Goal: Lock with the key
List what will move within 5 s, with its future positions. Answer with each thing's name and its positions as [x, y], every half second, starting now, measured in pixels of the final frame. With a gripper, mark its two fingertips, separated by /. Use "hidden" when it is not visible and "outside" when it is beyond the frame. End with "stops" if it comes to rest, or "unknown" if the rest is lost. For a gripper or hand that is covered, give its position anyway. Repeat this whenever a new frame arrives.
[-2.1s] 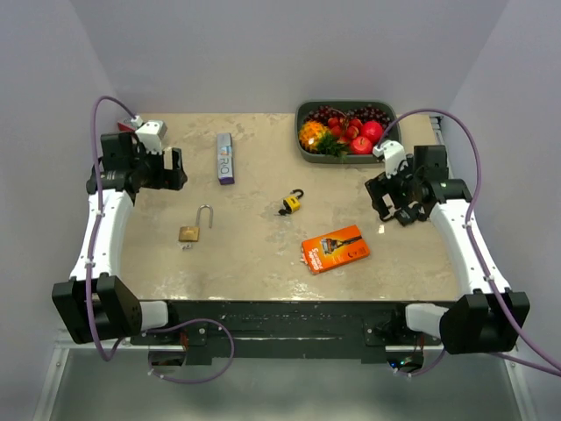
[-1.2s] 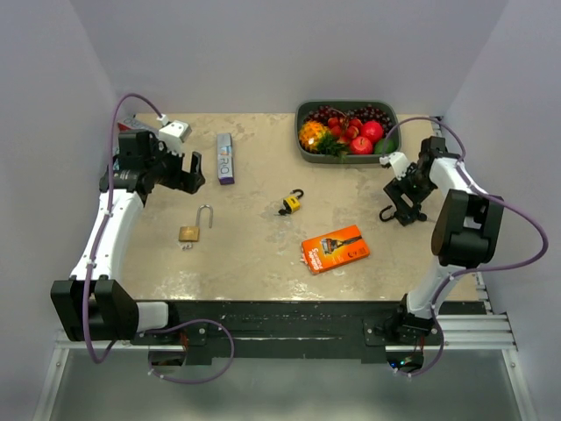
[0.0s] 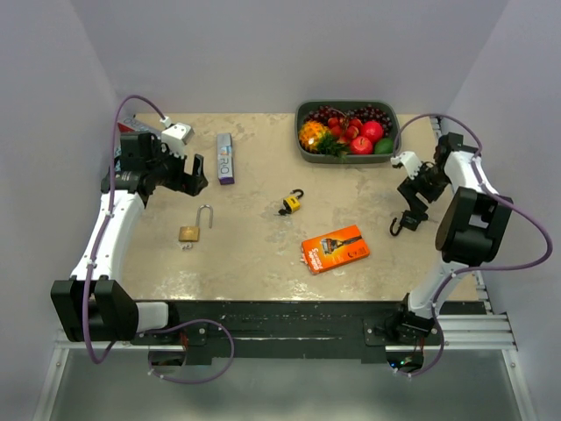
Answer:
black padlock: [406, 223] [406, 223] [404, 222] [399, 221] [385, 217] [364, 213] [352, 217] [349, 214] [343, 208] [316, 198] [306, 212]
black-headed keys on ring: [423, 216] [423, 216] hidden hidden hidden hidden [379, 222] [374, 219] [363, 212] [331, 198] [328, 217]
robot's left gripper: [180, 171]/[207, 182] [182, 173]/[208, 184] [182, 172]/[208, 183] [187, 174]/[212, 185] [215, 176]/[235, 193] [285, 190]/[290, 222] [332, 206]/[328, 233] [341, 209]/[336, 223] [337, 208]/[336, 209] [312, 188]/[312, 189] [301, 206]/[301, 208]
robot's right gripper: [413, 213]/[425, 197] [411, 225]/[421, 211] [410, 229]/[420, 215] [406, 231]/[412, 222] [395, 217]/[404, 210] [367, 218]/[376, 215] [357, 221]/[366, 220] [352, 217]/[361, 216] [345, 211]/[359, 208] [351, 197]/[367, 177] [329, 210]/[336, 179]

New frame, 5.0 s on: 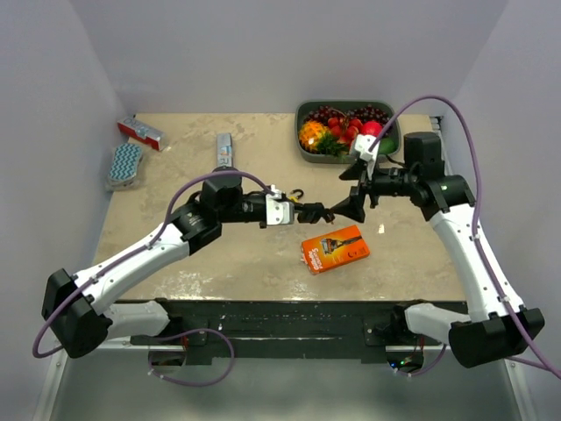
black padlock: [306, 212] [298, 215] [292, 214] [287, 214] [284, 213] [280, 213] [281, 212] [282, 211] [279, 214] stops
black-headed keys on ring: [328, 217] hidden hidden hidden hidden hidden hidden hidden hidden [310, 228] [309, 230]
robot's left gripper: [302, 206]/[302, 208] [294, 209]/[294, 211] [288, 211]/[289, 213] [286, 209]/[286, 211] [283, 209]/[283, 211] [275, 207]/[276, 209] [277, 205]/[278, 207] [278, 204]/[278, 205] [262, 185]/[268, 218] [268, 203]/[270, 221] [274, 216]/[275, 221]
robot's right gripper: [331, 209]/[339, 178] [297, 231]/[296, 198] [289, 232]/[287, 210] [287, 230]/[285, 210] [286, 233]/[286, 211] [288, 235]/[288, 207] [285, 225]/[285, 210] [285, 223]/[284, 213] [288, 226]/[289, 218] stops

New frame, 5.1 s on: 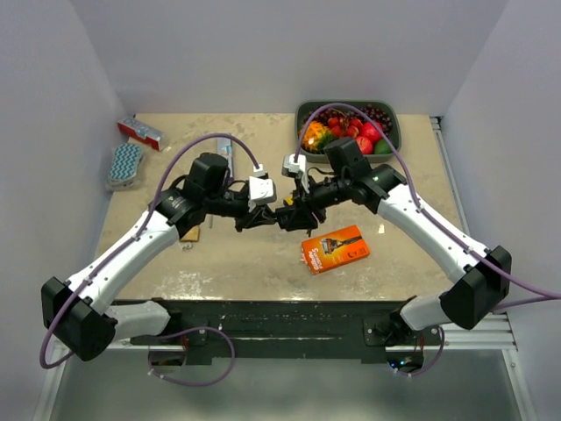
black padlock: [279, 217] [274, 210] [276, 215] [279, 223] [278, 214] [279, 216] [279, 216] [279, 213] [275, 203] stops
black-headed keys on ring: [309, 231] [296, 211] [302, 223] [310, 237] [307, 230] hidden hidden hidden hidden [302, 216] [302, 216]
robot's left gripper: [275, 217]/[275, 221] [267, 214]/[267, 216] [266, 216]/[266, 218] [273, 226]/[273, 228] [273, 218]/[273, 219] [274, 220]/[274, 222] [275, 221]/[275, 223] [272, 209]/[274, 222] [253, 204]/[257, 224] [260, 200]/[261, 208] [263, 204]/[263, 207]
robot's right gripper: [286, 227]/[287, 219] [285, 233]/[287, 209] [293, 234]/[294, 200] [286, 237]/[283, 209] [284, 230]/[282, 219] [283, 232]/[282, 221] [281, 233]/[280, 223] [279, 230]/[279, 221] [278, 216]/[278, 208] [279, 213]/[278, 204] [278, 211]/[277, 202]

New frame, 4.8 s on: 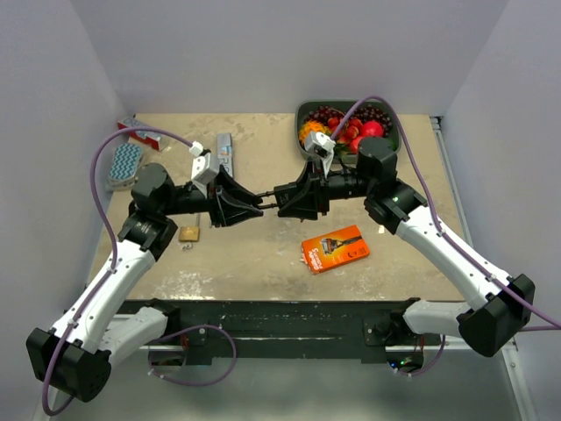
black padlock: [275, 198] [276, 201] [278, 204] [280, 204] [281, 204] [280, 201] [278, 205] [281, 203] [283, 204] [281, 211] [277, 211]
black-headed keys on ring: [302, 216] hidden hidden hidden [309, 222] [307, 219] hidden hidden hidden [308, 229] [308, 228]
robot's left gripper: [262, 200]/[263, 210] [263, 206]/[263, 209] [266, 211]/[266, 214] [272, 213]/[272, 215] [277, 212]/[277, 215] [280, 208]/[280, 211] [281, 209]/[280, 212] [274, 211]/[274, 214] [274, 209]/[274, 211] [273, 216]/[273, 219] [274, 213]/[274, 220]
robot's right gripper: [278, 211]/[278, 203] [279, 214]/[278, 204] [280, 218]/[279, 208] [280, 221]/[279, 211] [279, 221]/[279, 211] [277, 219]/[276, 209] [274, 221]/[273, 211] [281, 238]/[278, 217] [285, 241]/[283, 213] [284, 231]/[282, 218] [283, 230]/[281, 220]

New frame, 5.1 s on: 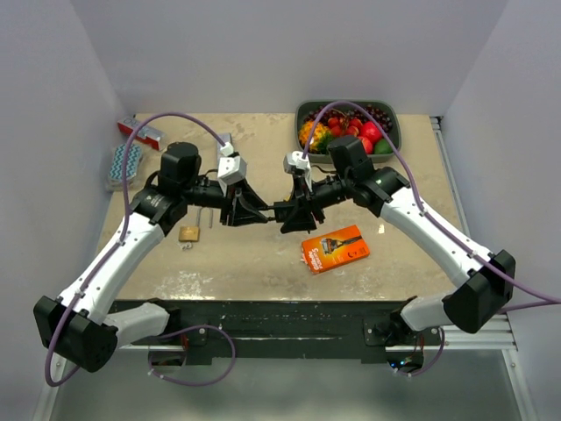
black padlock: [276, 211] [277, 211] [280, 212] [280, 214] [281, 214] [281, 217] [280, 208] [277, 214] [277, 215] [272, 210] [266, 203]
black-headed keys on ring: [309, 228] [307, 229] [311, 229] hidden [312, 232] [311, 233] hidden [301, 221] [300, 224] [324, 217] [369, 206]
robot's left gripper: [269, 208]/[269, 219] [263, 214]/[263, 219] [268, 216]/[268, 219] [272, 220]/[272, 222] [279, 220]/[279, 222] [277, 220]/[277, 222] [273, 209]/[273, 211] [270, 216]/[270, 218] [270, 216]/[270, 218] [262, 208]/[262, 210] [259, 203]/[260, 205]
robot's right gripper: [281, 229]/[280, 220] [281, 230]/[280, 221] [283, 230]/[282, 222] [283, 233]/[282, 224] [280, 232]/[280, 224] [281, 235]/[280, 226] [289, 231]/[289, 208] [303, 224]/[303, 203] [298, 218]/[298, 215] [319, 212]/[319, 211] [399, 198]/[399, 198]

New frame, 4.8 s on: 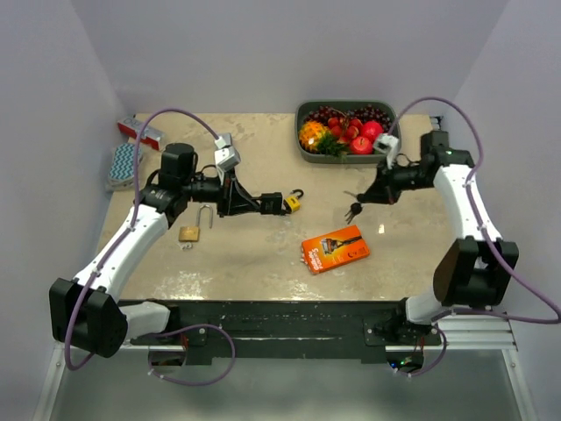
black padlock: [266, 203] [265, 202] [266, 205] [278, 214] [285, 218] [287, 220] [287, 220] [314, 206] [361, 199] [376, 200] [377, 201]
black-headed keys on ring: [354, 208] [388, 204] [403, 203] hidden [408, 200] [408, 200] [408, 200] [408, 200] [405, 203] stops
robot's left gripper: [259, 205]/[260, 207] [259, 203]/[259, 205] [258, 207]/[259, 208] [275, 222]/[276, 223] [281, 219]/[282, 219] [282, 221]/[283, 221] [283, 221]/[283, 221] [261, 202]/[272, 205] [230, 170]/[252, 179] [222, 166]/[245, 178] [221, 168]/[245, 180]
robot's right gripper: [361, 199]/[361, 199] [407, 193]/[407, 193] [404, 198]/[419, 196] [357, 179]/[377, 155] [296, 225]/[303, 191] [285, 234]/[287, 203] [288, 229]/[288, 210] [305, 221]/[311, 202] [360, 208]/[376, 203] [366, 206]/[382, 203] [364, 200]/[387, 198]

